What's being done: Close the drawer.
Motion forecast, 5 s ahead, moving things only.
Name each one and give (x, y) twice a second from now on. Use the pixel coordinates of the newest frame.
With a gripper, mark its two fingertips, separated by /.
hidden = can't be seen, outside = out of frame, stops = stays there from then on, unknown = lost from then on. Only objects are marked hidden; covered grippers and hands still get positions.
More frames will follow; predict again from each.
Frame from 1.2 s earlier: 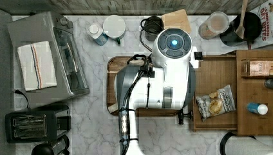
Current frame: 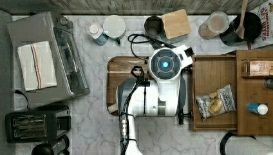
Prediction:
wooden drawer with black handle: (214, 92) (214, 92) (214, 92) (216, 92) (219, 92) (222, 92) (230, 92) (245, 92) (252, 92) stops
bag of potato chips: (215, 103) (215, 103) (215, 103) (217, 103) (220, 103) (223, 103) (230, 103) hidden hidden hidden hidden
gripper: (163, 67)/(159, 66) (155, 76)/(151, 75) (149, 79)/(146, 78) (150, 85)/(146, 85) (156, 87)/(153, 87) (177, 89)/(174, 90) (193, 89)/(190, 89) (209, 83)/(206, 84) (219, 82)/(215, 82) stops

